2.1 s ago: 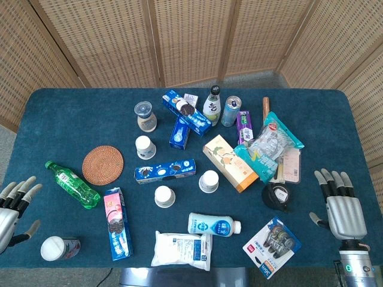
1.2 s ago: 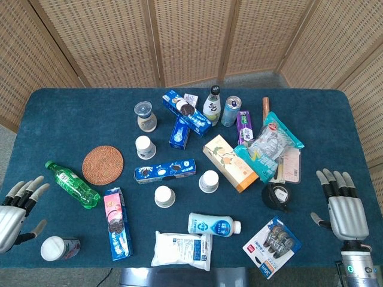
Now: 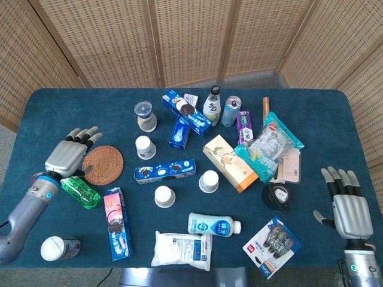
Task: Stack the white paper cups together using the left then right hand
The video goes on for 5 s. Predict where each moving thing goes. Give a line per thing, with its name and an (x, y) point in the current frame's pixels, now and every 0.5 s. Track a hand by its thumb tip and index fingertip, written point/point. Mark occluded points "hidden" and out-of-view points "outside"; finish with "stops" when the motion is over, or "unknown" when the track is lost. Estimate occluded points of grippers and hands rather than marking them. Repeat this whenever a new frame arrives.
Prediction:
white paper cup: (145, 148) (145, 148) (145, 148) (146, 148) (147, 147) (148, 148) (152, 154) (155, 167) (157, 183) (162, 189) (163, 193)
left robot hand: (92, 166)/(102, 134) (126, 160)/(136, 130) (139, 158)/(148, 131) (142, 156)/(150, 128) (143, 155)/(151, 127) (144, 155)/(153, 127) (147, 158)/(160, 131) (148, 171)/(164, 143) (149, 186)/(166, 160) (154, 192)/(174, 167) (155, 195)/(175, 171)
right robot hand: (314, 212)/(323, 169) (318, 210)/(329, 167) (325, 207)/(338, 164) (326, 206)/(341, 163) (327, 206)/(342, 163) (326, 207)/(340, 164) (323, 208)/(336, 166) (320, 209)/(332, 166) stops

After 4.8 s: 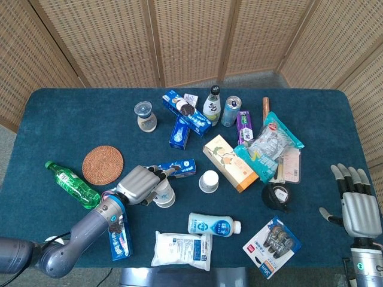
left robot hand: (156, 194)/(176, 169) (153, 197)/(173, 174) (133, 188)/(151, 162) (83, 189)/(93, 158) (41, 203)/(45, 170) (38, 202)/(42, 168) (37, 201)/(40, 167) (38, 201)/(41, 167) (38, 201)/(41, 168) stops
right robot hand: (320, 208)/(332, 166) (321, 208)/(333, 166) (319, 209)/(330, 167) (312, 212)/(319, 169) (302, 212)/(306, 170) (263, 208)/(258, 168) (232, 201)/(221, 166) (219, 194)/(206, 164) (219, 192)/(210, 168) (218, 191)/(211, 171) (214, 190)/(207, 170)

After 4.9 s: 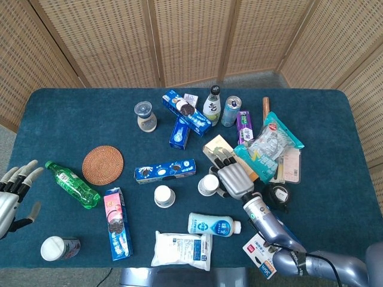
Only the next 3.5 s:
white paper cup: (208, 185) (192, 186) (175, 193) (170, 191) (166, 190) (166, 193) stops
right robot hand: (217, 190)/(211, 170) (202, 190)/(194, 170) (185, 197)/(175, 177) (180, 195)/(170, 175) (176, 194)/(166, 175) (177, 197)/(165, 176) (185, 195)/(168, 168) (214, 185)/(202, 155)

